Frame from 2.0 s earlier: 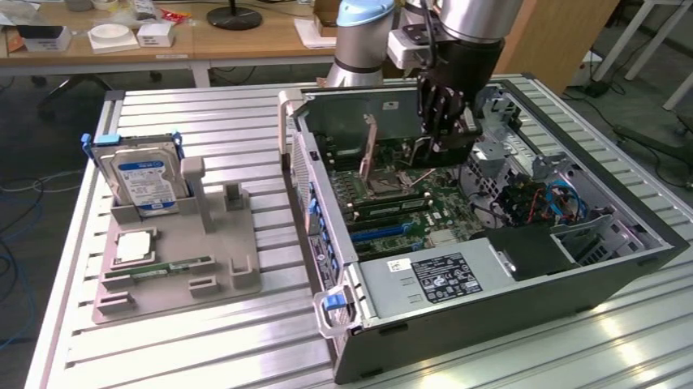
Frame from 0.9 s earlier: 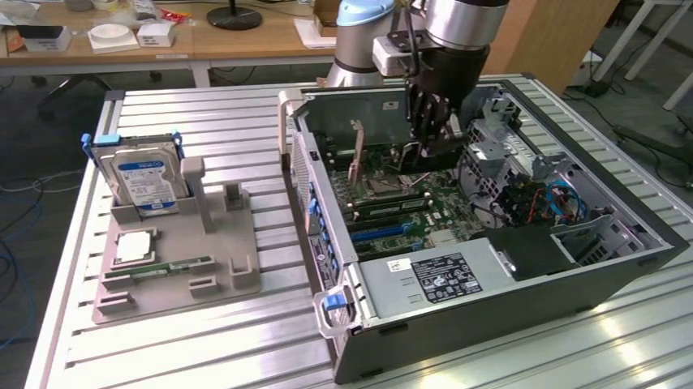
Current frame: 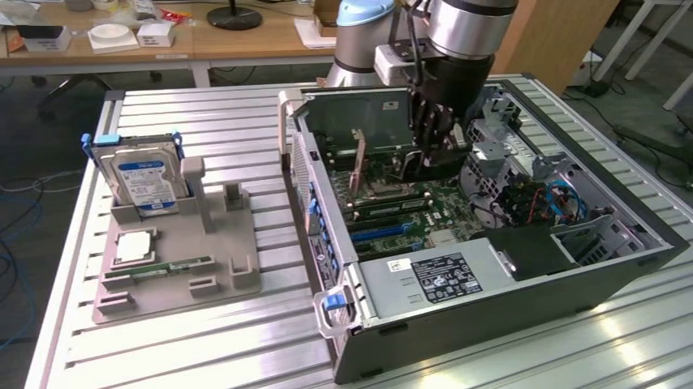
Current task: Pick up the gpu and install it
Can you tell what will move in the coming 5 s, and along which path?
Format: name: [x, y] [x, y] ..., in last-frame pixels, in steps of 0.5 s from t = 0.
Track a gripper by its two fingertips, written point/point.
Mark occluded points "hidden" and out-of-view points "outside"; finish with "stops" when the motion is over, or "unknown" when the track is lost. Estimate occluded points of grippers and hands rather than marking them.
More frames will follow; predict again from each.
graphics card: [410, 165] [405, 168] [402, 172] [402, 175] [400, 178] [400, 183] [398, 187] [396, 191] [395, 196] [392, 199] [392, 201]
gripper: [417, 166]/[421, 174] [411, 168]/[416, 177] [409, 172]/[414, 181] [408, 175]/[412, 184] [406, 177]/[410, 186] [407, 182]/[411, 191] [405, 186]/[410, 195] [403, 190]/[408, 199] [402, 194]/[406, 203] [400, 197]/[404, 206] [399, 200]/[403, 208]

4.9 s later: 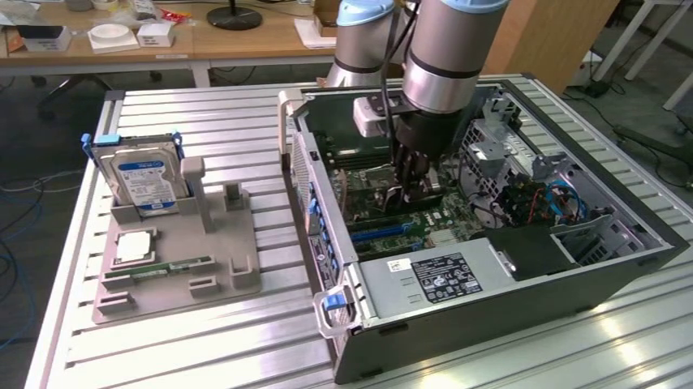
graphics card: [392, 201] [391, 203] [391, 205] [390, 206] [389, 209] [388, 210] [386, 212] stops
gripper: [399, 199]/[403, 208] [398, 201]/[402, 210] [399, 203]/[402, 212] [398, 205]/[402, 214] [397, 207]/[400, 216] [395, 209]/[399, 218] [393, 211]/[397, 220] [391, 212]/[395, 220] stops

